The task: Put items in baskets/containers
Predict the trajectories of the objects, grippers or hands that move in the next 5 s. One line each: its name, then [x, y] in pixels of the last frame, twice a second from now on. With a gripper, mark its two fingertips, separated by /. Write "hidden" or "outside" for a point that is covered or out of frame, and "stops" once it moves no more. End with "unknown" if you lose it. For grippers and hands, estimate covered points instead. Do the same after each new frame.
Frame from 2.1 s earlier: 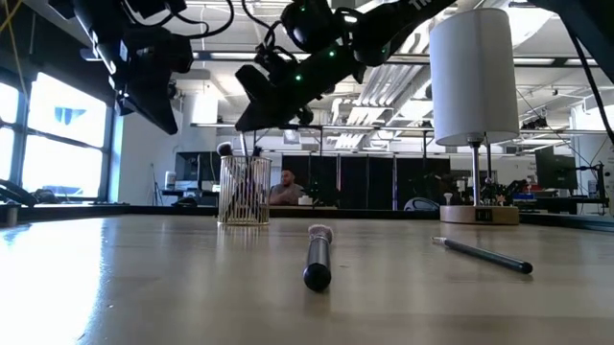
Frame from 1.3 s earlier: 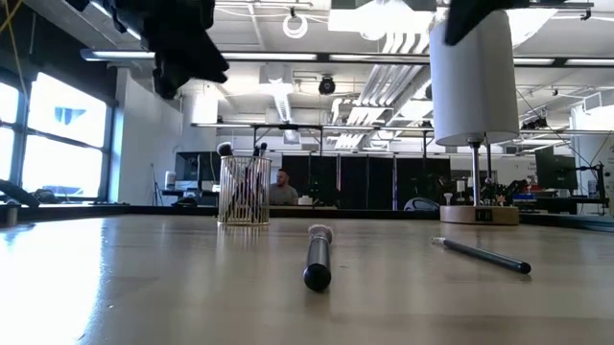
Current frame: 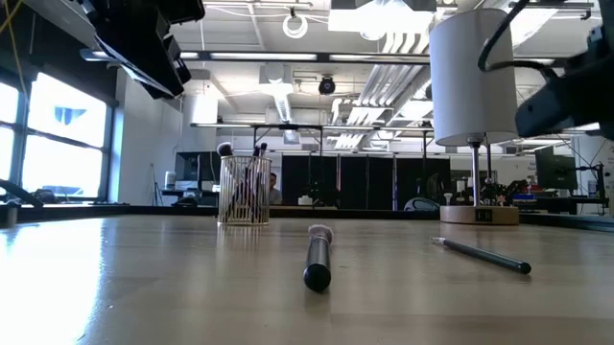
thin black makeup brush: hidden hidden hidden [560, 231] [361, 130] [292, 127] [270, 156] [247, 184] stops
robot's left gripper: [179, 91]/[178, 91] [171, 98]/[171, 98] [172, 98]/[172, 98] [177, 99]/[176, 98] [145, 116]/[145, 116] [88, 122]/[88, 122] [93, 113]/[93, 113] [101, 110]/[101, 110] [118, 104]/[118, 104] [135, 101]/[135, 101] [133, 101]/[133, 101]
robot's right gripper: outside outside outside [559, 245]/[560, 245] [311, 88]/[311, 88] [265, 37]/[265, 37] [230, 95]/[230, 95] [243, 94]/[249, 98] [339, 111]/[340, 111] [418, 154]/[419, 155] [423, 214]/[436, 215]

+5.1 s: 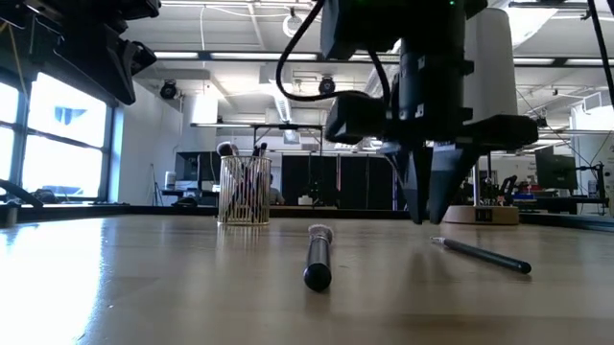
thin black makeup brush: [482, 255] [490, 253] [373, 145] [284, 103] [252, 123] [251, 186] stops
thick black powder brush: [319, 258] [319, 258] [319, 258] [319, 258] [319, 258] [319, 258] [319, 258] [319, 258] [319, 258] [311, 253] [293, 242]
robot's left gripper: [133, 101]/[132, 101] [129, 101]/[129, 101] [137, 96]/[137, 96] [154, 102]/[154, 102] [179, 96]/[179, 96] [173, 113]/[173, 113] [171, 113]/[171, 113] [157, 114]/[157, 114] [148, 119]/[148, 119] [137, 125]/[137, 125] [134, 127]/[134, 127]
robot's right gripper: [421, 224]/[434, 224] [414, 251]/[417, 251] [343, 124]/[343, 124] [270, 60]/[270, 60] [243, 77]/[243, 77] [250, 108]/[252, 112] [328, 121]/[329, 122] [346, 165]/[346, 165] [332, 203]/[332, 203] [320, 216]/[337, 222] [298, 242]/[300, 243]

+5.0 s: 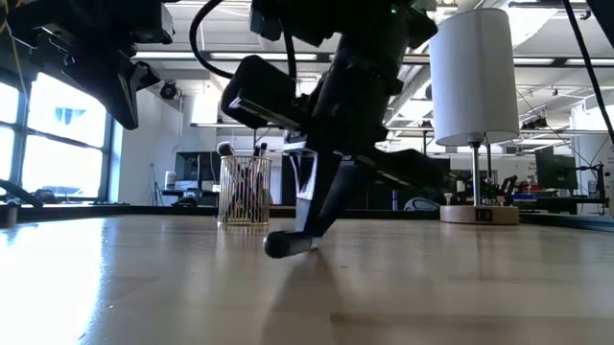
thick black powder brush: [293, 242] [271, 101] [251, 130] [245, 181] stops
robot's left gripper: [134, 127]/[134, 127] [139, 125]/[139, 125] [165, 123]/[165, 123] [182, 119]/[182, 119] [189, 129]/[200, 125] [204, 147]/[216, 143] [208, 194]/[215, 194] [213, 215]/[218, 216] [204, 219]/[206, 220] [195, 212]/[195, 212] [181, 175]/[181, 175]
robot's right gripper: [298, 242]/[300, 243] [269, 86]/[269, 86] [244, 91]/[244, 91] [242, 111]/[245, 112] [312, 115]/[313, 117] [328, 127]/[331, 130] stops

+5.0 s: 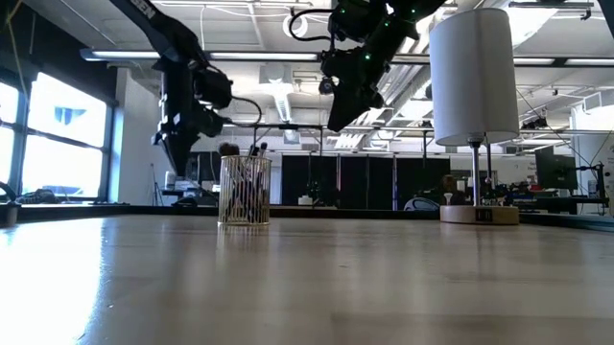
fine-tipped black makeup brush: [206, 195] [192, 183] [188, 182] [152, 198] [141, 218] [147, 219] [147, 219] [147, 219] [147, 218] [146, 172] [189, 89]
robot's left gripper: [181, 175]/[181, 175] [172, 148]/[172, 148] [173, 144]/[173, 144] [173, 128]/[173, 128] [164, 138]/[164, 138] [112, 191]/[117, 191] [112, 204]/[117, 206] [101, 217]/[105, 219] [96, 224]/[96, 225] [99, 171]/[99, 171] [151, 75]/[151, 75]
robot's right gripper: [329, 129]/[333, 131] [329, 129]/[333, 131] [329, 129]/[333, 131] [329, 129]/[333, 130] [329, 129]/[333, 130] [329, 129]/[332, 130] [324, 125]/[328, 127] [324, 125]/[328, 127] [324, 125]/[328, 127] [324, 126]/[328, 128] [314, 115]/[315, 119]

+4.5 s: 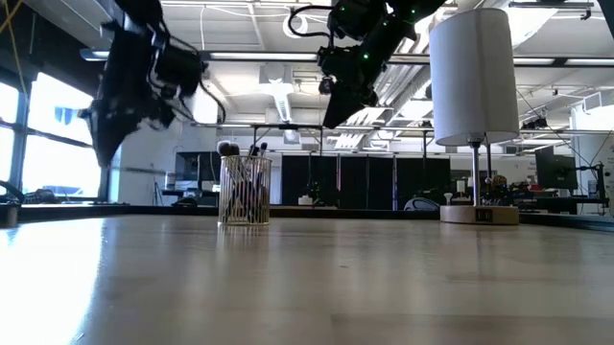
fine-tipped black makeup brush: [146, 172] [189, 89] [238, 61] [262, 48] [273, 56] [273, 81] [254, 115] [253, 156] [253, 172] [253, 181] [253, 184]
robot's left gripper: [99, 171]/[99, 171] [151, 75]/[151, 75] [200, 59]/[200, 59] [229, 36]/[229, 36] [248, 33]/[248, 32] [245, 64]/[250, 50] [180, 45]/[184, 35] [172, 39]/[174, 29] [201, 53]/[201, 52] [167, 81]/[167, 81] [133, 90]/[133, 90]
robot's right gripper: [324, 126]/[328, 128] [314, 115]/[315, 119] [254, 34]/[252, 28] [263, 48]/[260, 39] [267, 54]/[267, 53] [279, 98]/[279, 98] [243, 86]/[243, 87] [247, 127]/[255, 132] [301, 79]/[303, 82] [358, 78]/[358, 78] [373, 71]/[373, 71]

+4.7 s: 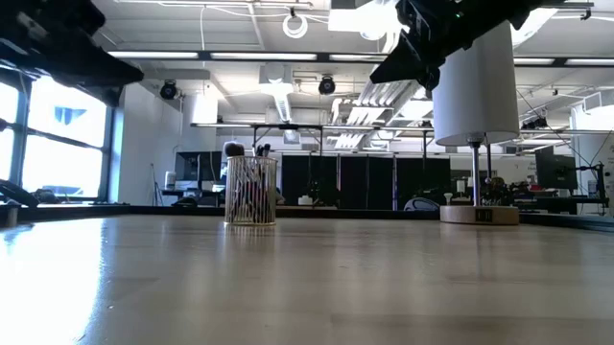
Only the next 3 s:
robot's left gripper: [143, 75]/[143, 75] [142, 92]/[142, 92] [145, 96]/[145, 96] stops
robot's right gripper: [368, 79]/[368, 79] [380, 73]/[380, 73] [437, 103]/[437, 103] [472, 82]/[472, 82] [474, 77]/[474, 78] stops

